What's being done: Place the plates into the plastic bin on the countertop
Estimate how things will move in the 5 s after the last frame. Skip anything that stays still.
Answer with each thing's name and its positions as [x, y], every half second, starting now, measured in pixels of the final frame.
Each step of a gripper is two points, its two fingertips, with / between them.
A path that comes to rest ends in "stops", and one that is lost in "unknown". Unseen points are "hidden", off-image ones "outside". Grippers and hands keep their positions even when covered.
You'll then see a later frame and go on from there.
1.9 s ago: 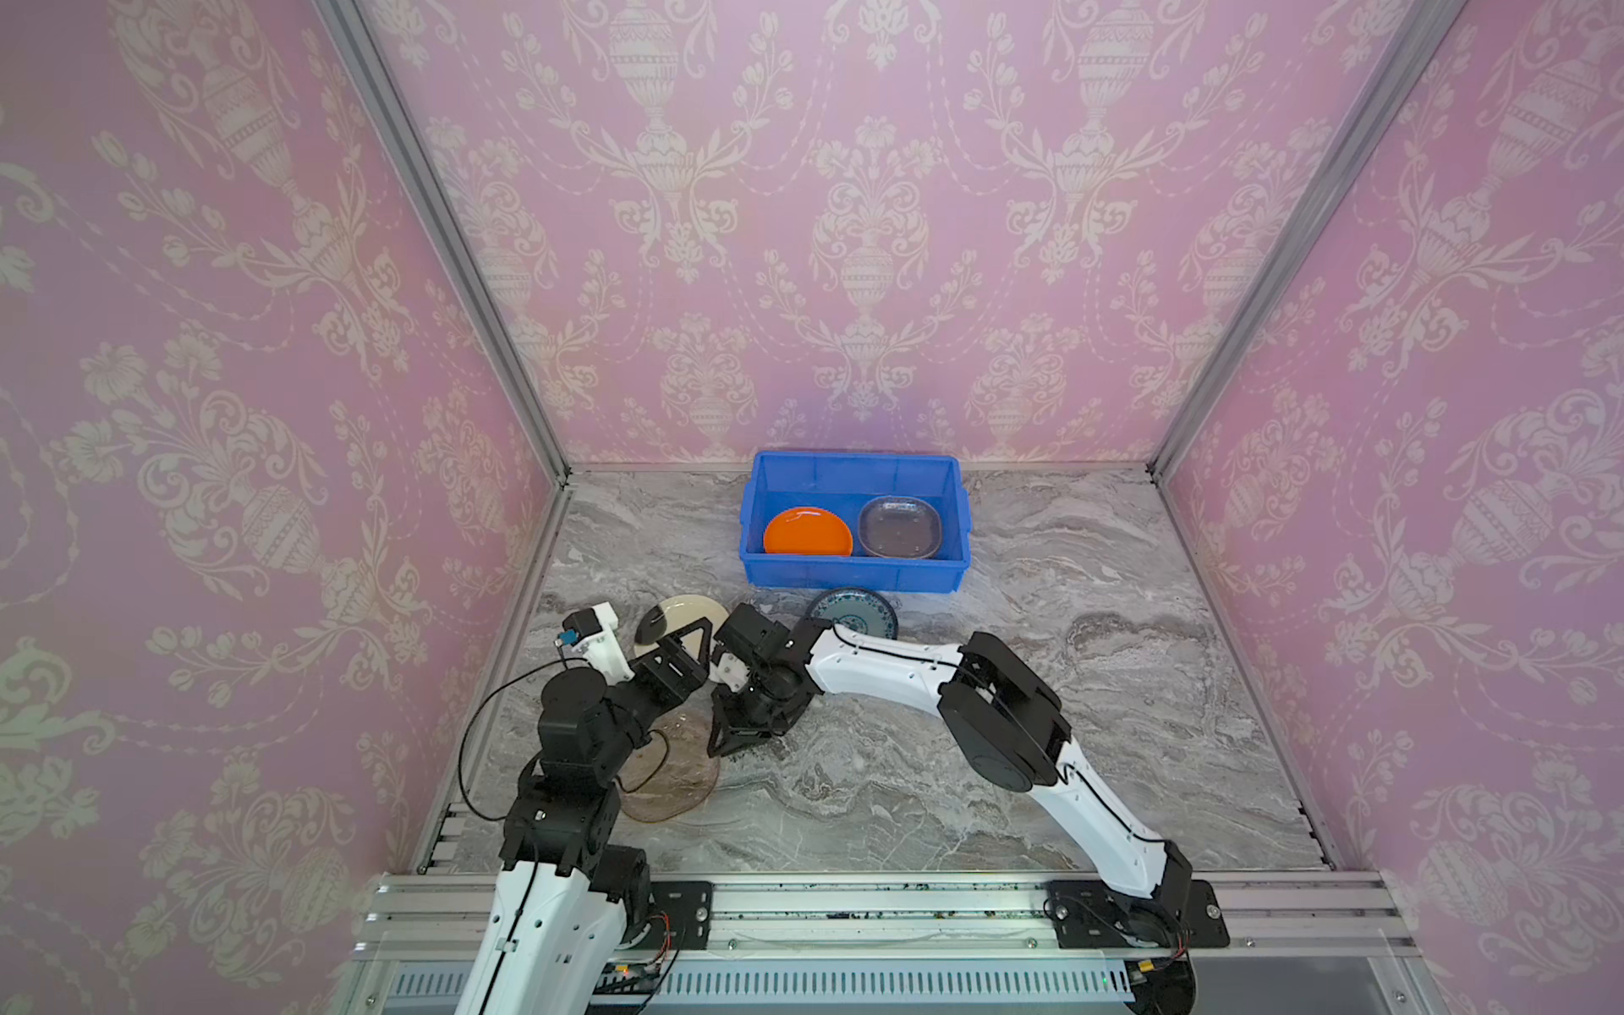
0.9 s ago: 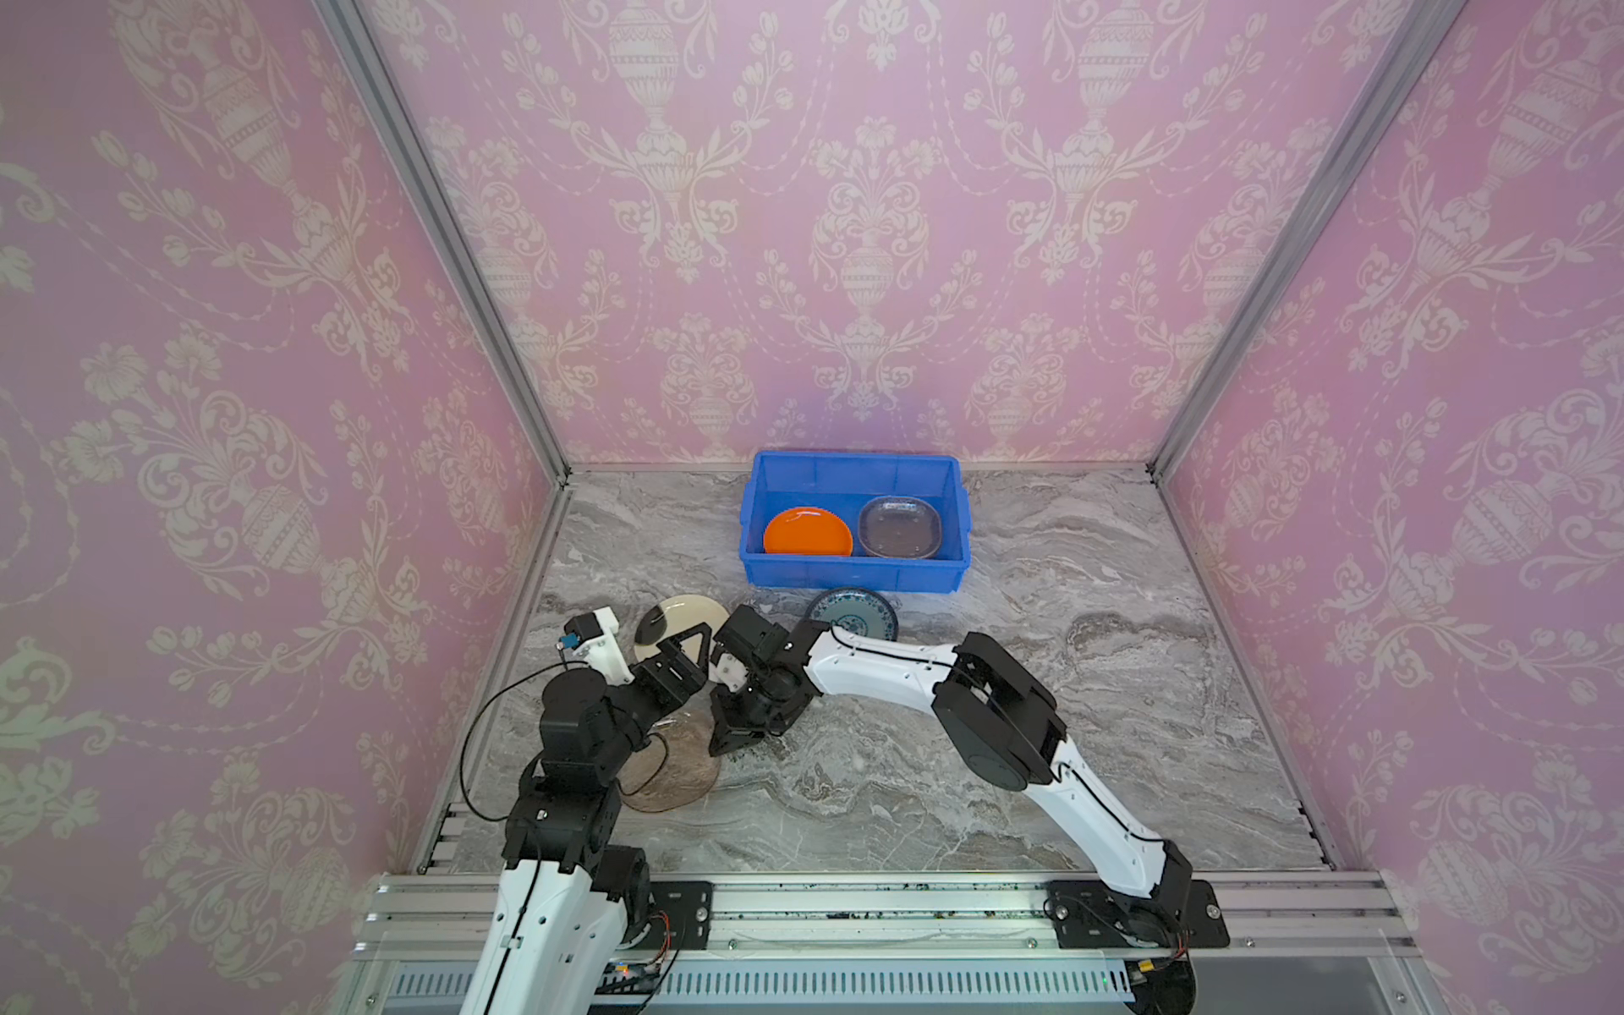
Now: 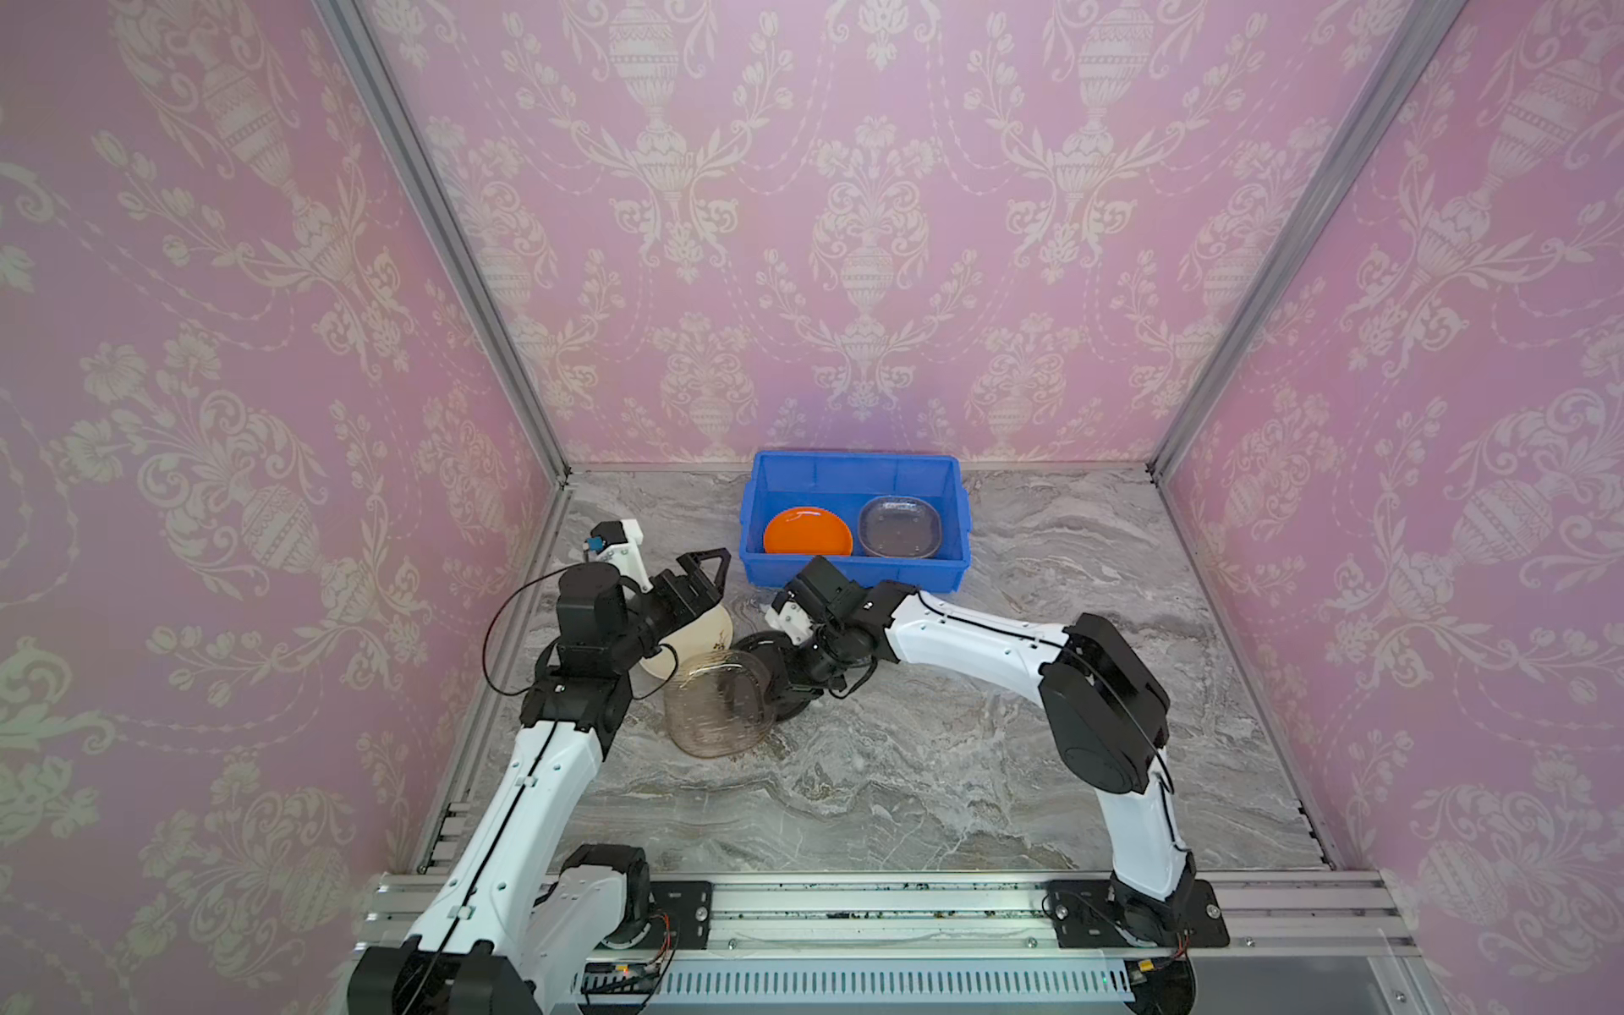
clear brownish plate: [718, 703] [817, 596] [827, 574] [834, 559] [854, 544] [877, 527] [901, 510] [901, 517] stops
robot's left gripper: [687, 580]/[727, 554] [740, 546]/[763, 531] [789, 567]/[807, 555] [800, 558]/[802, 557] [811, 542]/[813, 541] [843, 497]/[846, 496] [870, 496]/[872, 495] [874, 504]/[876, 503] [867, 515]/[876, 511] [858, 507]/[882, 499] [840, 510]/[889, 502]
robot's right gripper: [767, 699]/[768, 699] [862, 603]/[863, 603] [879, 571]/[880, 571] [881, 569]/[881, 570] [889, 542]/[915, 551] [965, 496]/[988, 513] [967, 499]/[989, 518] [966, 507]/[988, 526] [965, 509]/[985, 529] [963, 507]/[983, 526] [954, 516]/[974, 534]

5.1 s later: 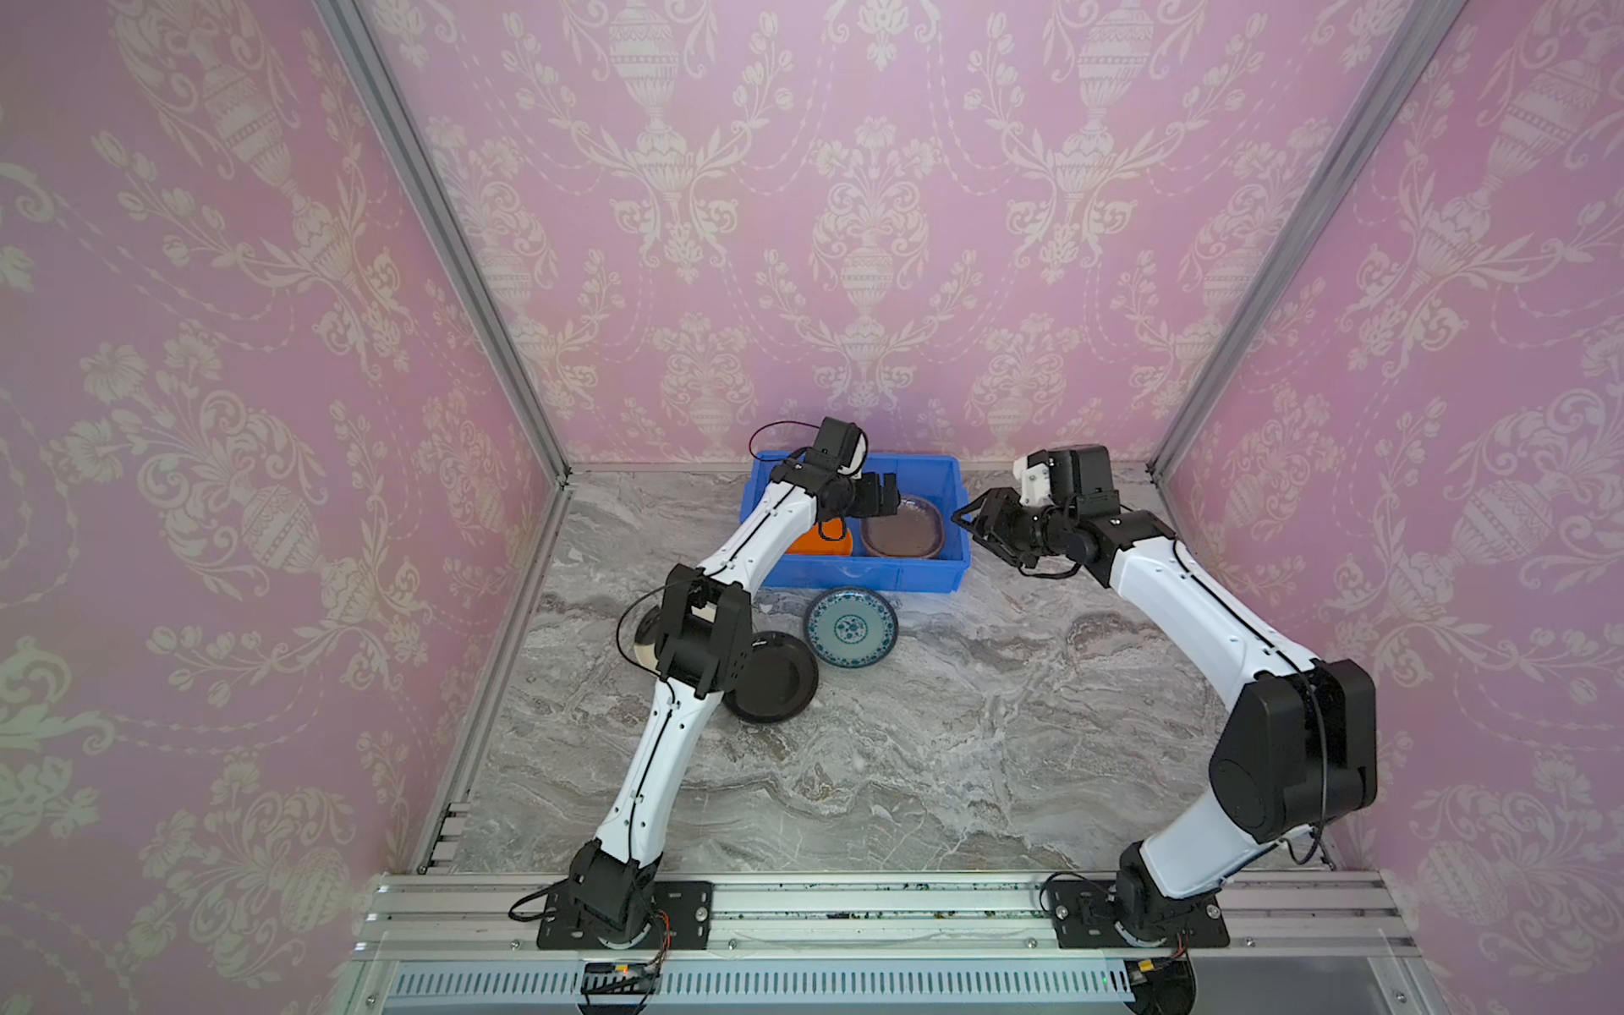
robot's left gripper: [847, 504]/[897, 498] [875, 497]/[923, 492] [880, 524]/[924, 517] [878, 490]/[927, 484] [843, 494]/[899, 489] [810, 609]/[862, 606] [808, 623]/[857, 616] stops
robot's right gripper: [954, 517]/[973, 534] [953, 524]/[971, 541] [953, 534]/[971, 551] [946, 534]/[964, 550] [932, 588]/[949, 597] [927, 645]/[945, 652] [908, 669]/[919, 677] [895, 665]/[902, 671] [883, 647]/[889, 655] [883, 644]/[885, 647] [895, 659]/[897, 660]

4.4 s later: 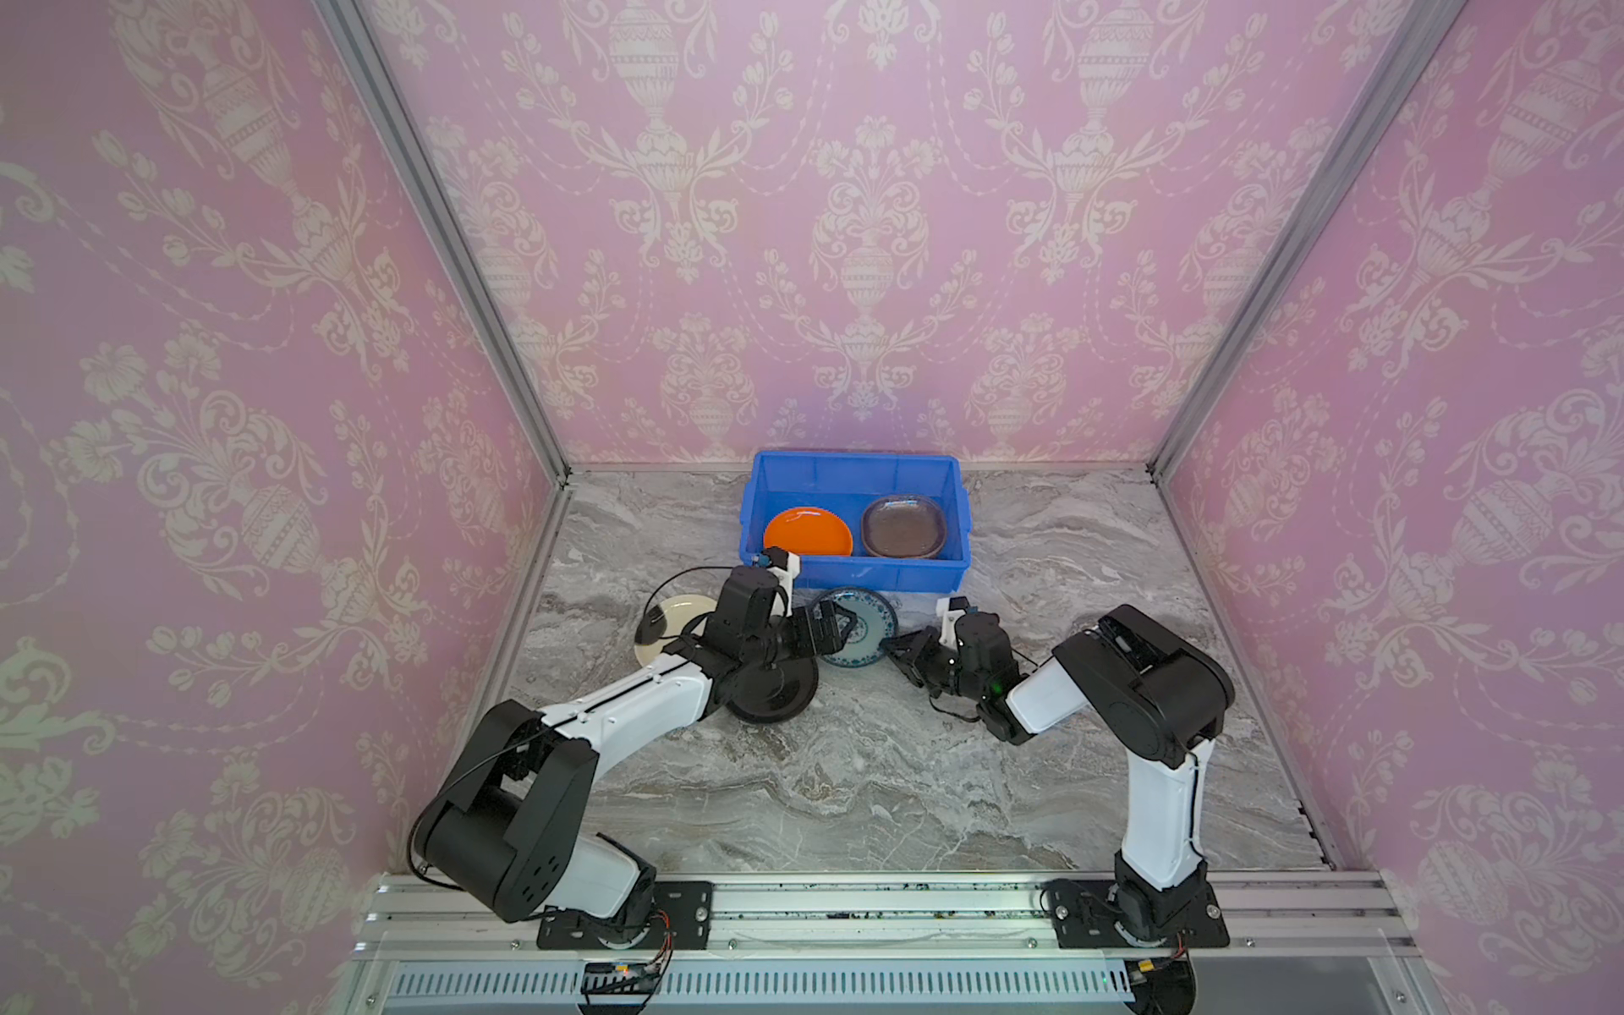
blue-green patterned plate: [850, 627] [860, 634] [870, 641] [879, 645] [884, 634] [874, 599] [844, 494] [818, 505] [804, 515] [804, 523] [809, 530]
robot's left gripper: [808, 628]/[855, 619] [809, 631]/[856, 622] [821, 620]/[860, 615] [844, 619]/[852, 617] [849, 614]/[852, 614] [828, 609]/[854, 597] [739, 587]/[782, 566] [716, 572]/[757, 549] stops
robot's right gripper: [882, 644]/[885, 648] [889, 652]/[890, 653] [920, 658]/[921, 659] [919, 658]/[920, 659] [915, 640]/[922, 646] [910, 615]/[911, 617] [871, 485]/[873, 486] [840, 508]/[842, 510] [826, 515]/[828, 516] [828, 520]/[830, 522] [826, 522]/[842, 532]

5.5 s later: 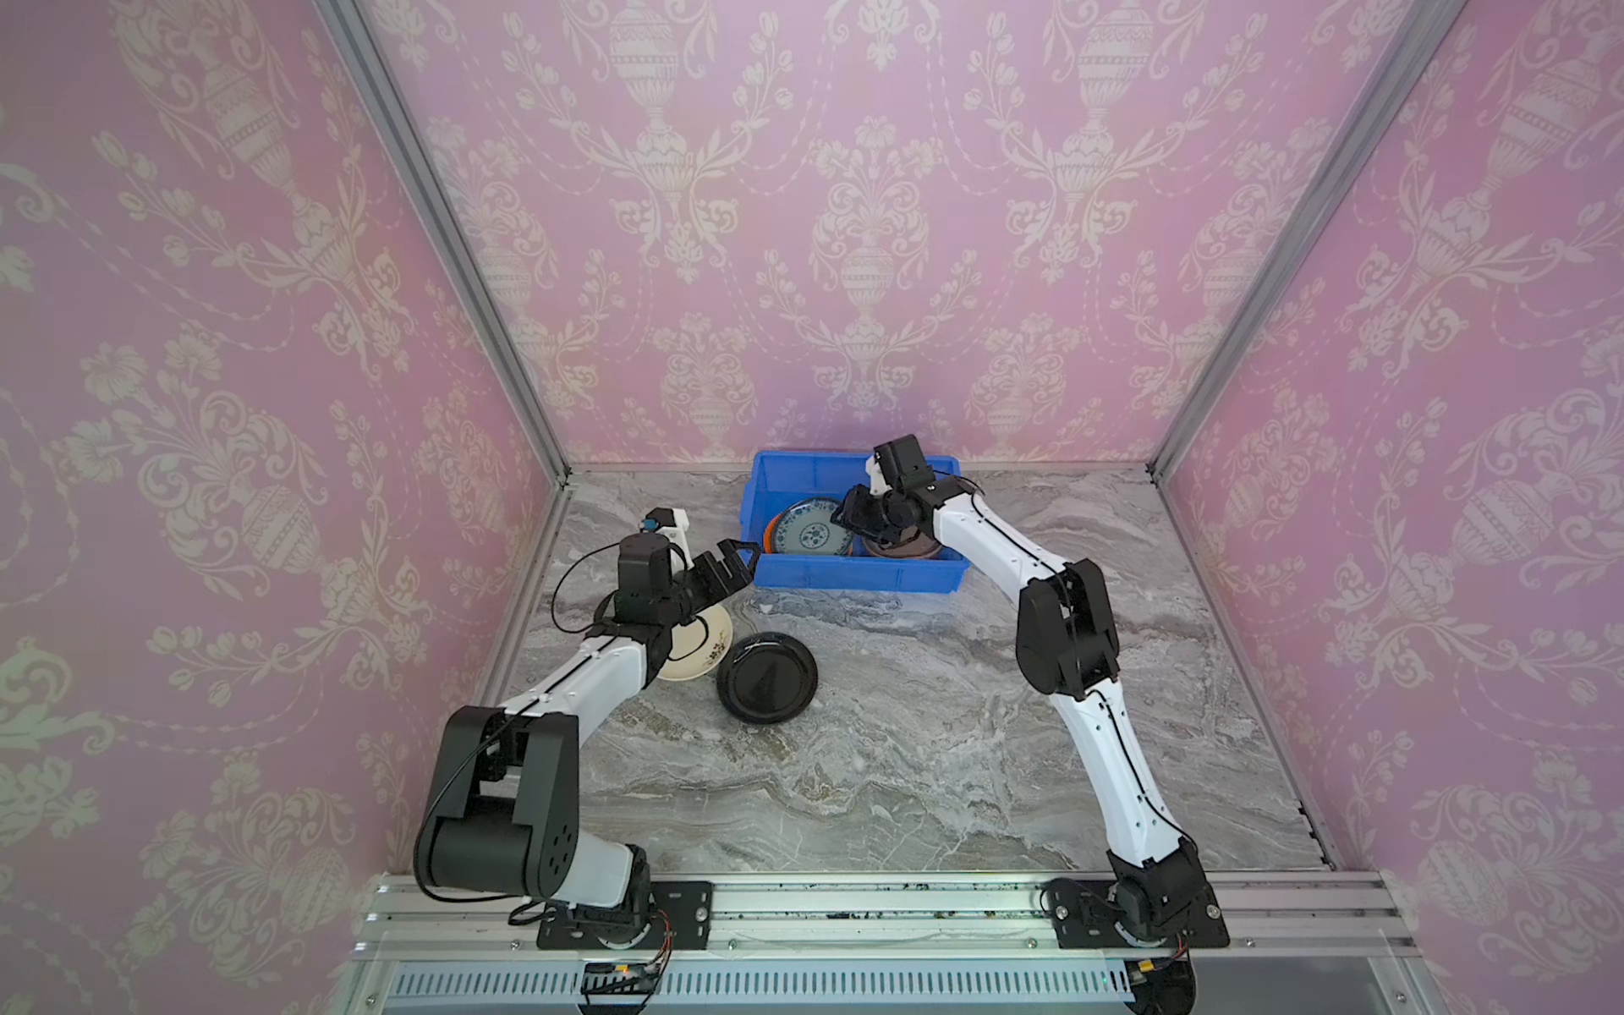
robot's left gripper: [717, 572]/[758, 548] [719, 572]/[758, 549] [719, 576]/[759, 552] [719, 576]/[759, 552] [720, 576]/[760, 552] [740, 619]/[786, 601] [727, 687]/[774, 669] [719, 706]/[766, 686] stops
robot's right gripper: [833, 518]/[851, 526] [838, 506]/[857, 513] [847, 525]/[862, 529] [840, 542]/[853, 545] [852, 506]/[873, 511] [855, 553]/[879, 557] [827, 681]/[849, 683] [814, 705]/[832, 709] [809, 684]/[820, 688] [806, 671]/[811, 674] [809, 673]/[810, 674]

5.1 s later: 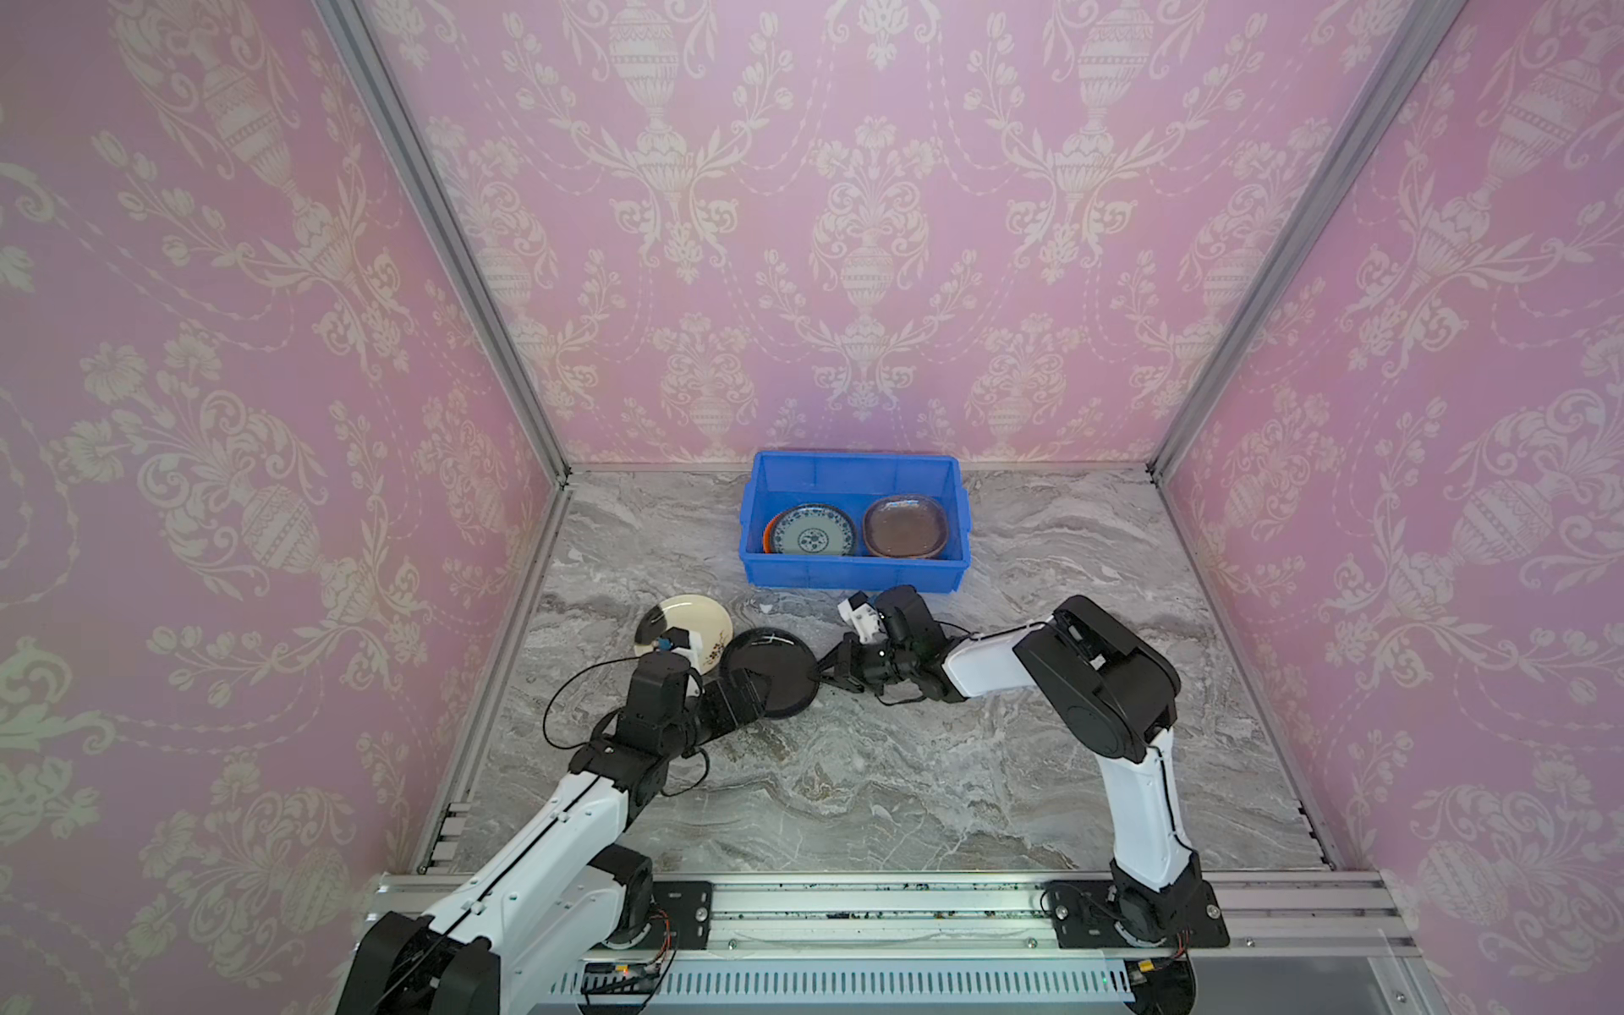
black plate: [769, 672] [825, 688] [835, 672] [831, 646] [834, 630] [834, 597] [820, 523] [805, 483] [807, 500] [810, 516] [813, 521]
robot's left gripper: [724, 704]/[771, 682] [734, 692]/[778, 670] [769, 654]/[799, 638] [789, 639]/[795, 636] [797, 623]/[799, 622] [802, 616]/[806, 612] [769, 606]/[803, 588] [752, 621]/[787, 602] stops
robot's right gripper: [810, 674]/[811, 674] [867, 689]/[868, 689] [878, 673]/[878, 673] [871, 640]/[872, 640] [870, 625]/[876, 629] [871, 610]/[872, 611] [858, 490]/[859, 491] [839, 482]/[840, 483] [839, 498]/[840, 499] [842, 514]/[843, 515] [844, 515]/[848, 518]

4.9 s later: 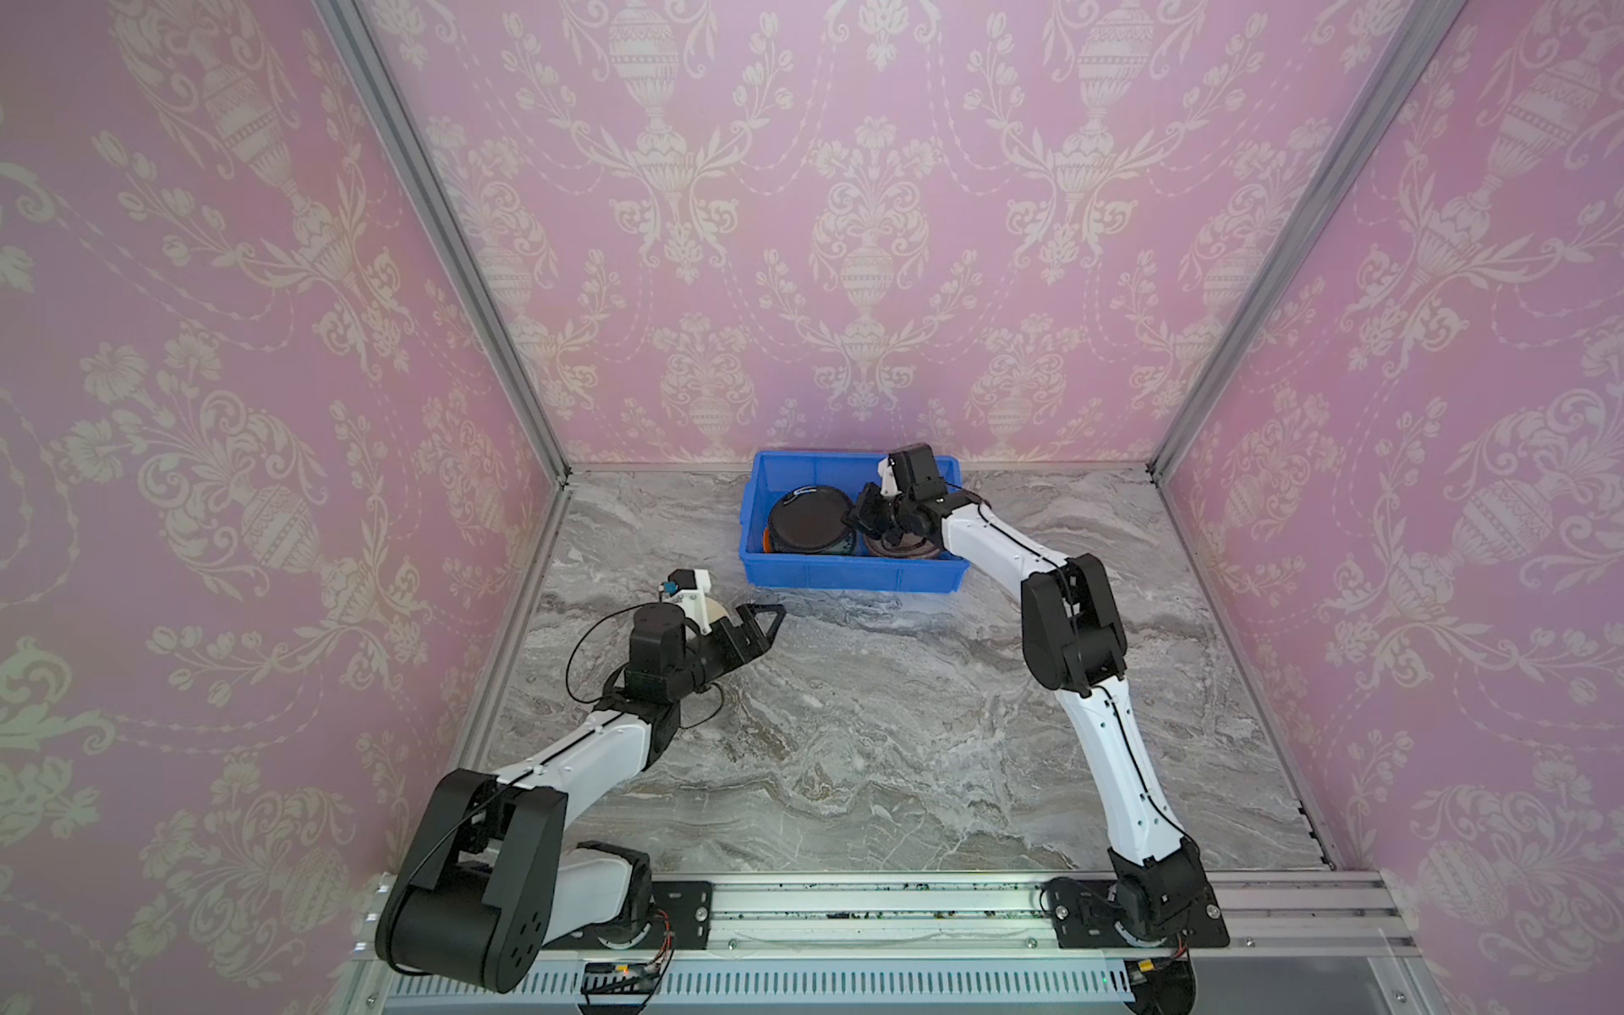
cream plate: [683, 637] [683, 637] [683, 637] [683, 637] [683, 637] [683, 637] [683, 637] [683, 637] [683, 637] [702, 649] [734, 670]
robot's left gripper: [747, 631]/[783, 611] [746, 634]/[783, 614] [747, 633]/[784, 613] [747, 636]/[784, 615] [746, 635]/[784, 615] [722, 618]/[760, 595] [684, 592]/[717, 561] [686, 621]/[705, 585] stops
robot's right gripper: [844, 516]/[846, 517] [844, 515]/[854, 523] [851, 515]/[863, 522] [849, 514]/[860, 521] [846, 523]/[856, 529] [852, 479]/[862, 486] [761, 618]/[771, 624] [725, 642]/[737, 649] [722, 646]/[734, 653] [721, 636]/[727, 641] [730, 637]/[731, 637]

